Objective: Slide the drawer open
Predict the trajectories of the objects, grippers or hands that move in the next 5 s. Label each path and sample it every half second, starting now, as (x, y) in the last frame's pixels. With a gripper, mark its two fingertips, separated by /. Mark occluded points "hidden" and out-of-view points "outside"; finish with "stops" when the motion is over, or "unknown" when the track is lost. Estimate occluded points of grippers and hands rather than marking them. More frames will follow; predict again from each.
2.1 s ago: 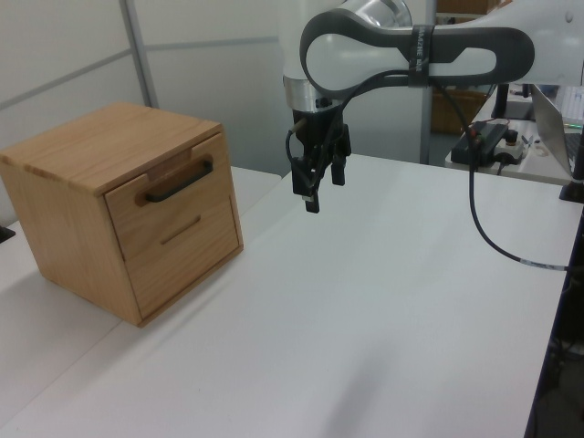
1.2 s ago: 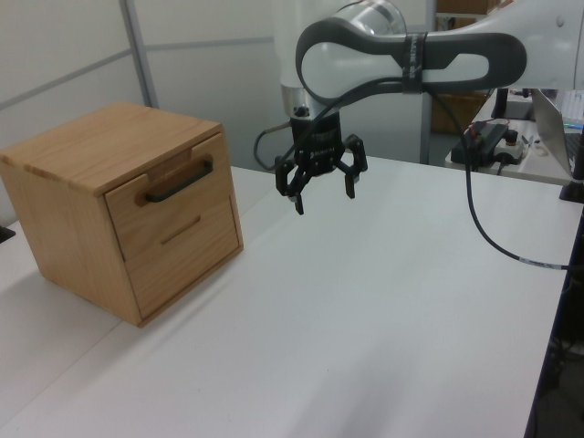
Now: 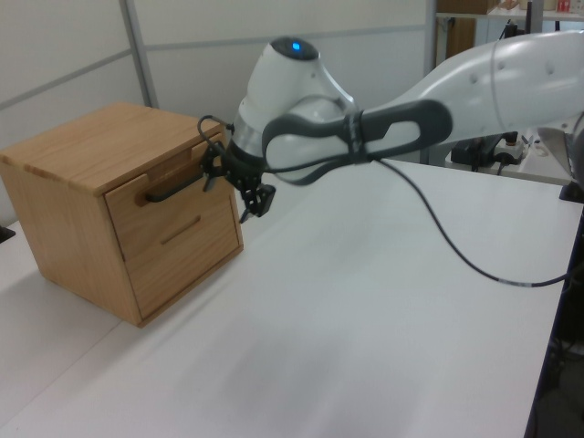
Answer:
wooden drawer with black handle: (135, 179) (135, 179) (135, 179) (135, 179) (135, 179) (147, 183) (168, 190) (188, 196) (201, 202) (219, 208) (219, 213)
gripper: (244, 219)/(210, 190) (212, 220)/(187, 185) (201, 196)/(182, 163) (187, 193)/(180, 182) (184, 191)/(180, 184) (197, 194)/(192, 188) (222, 202)/(217, 196) (246, 209)/(240, 204) (267, 214)/(261, 209) (293, 221)/(287, 217) (301, 222)/(294, 218)

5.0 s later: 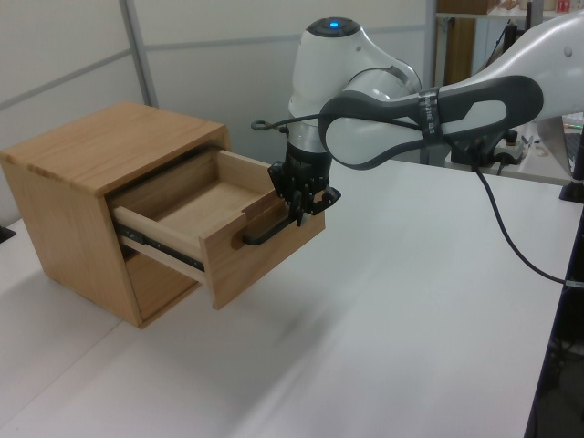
gripper: (301, 222)/(294, 218) (308, 224)/(287, 213) (315, 211)/(273, 190) (343, 211)/(292, 211) (339, 192)/(296, 208) (356, 201)/(326, 226) (362, 204)/(339, 228) (353, 201)/(329, 224) (351, 200)/(328, 223) (347, 189)/(323, 212) (346, 190)/(322, 213)

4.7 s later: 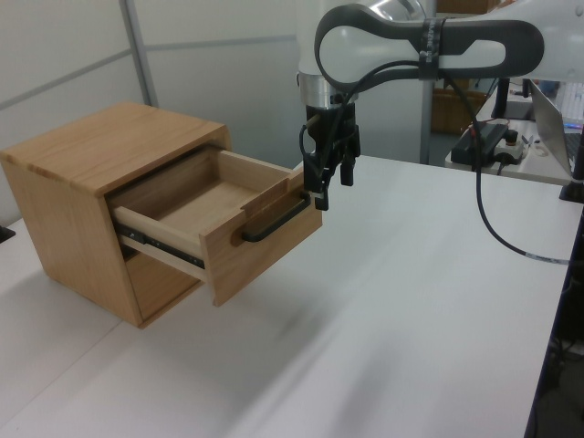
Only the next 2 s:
gripper: (347, 185)/(324, 208) (345, 194)/(322, 218) (344, 200)/(321, 224) stops

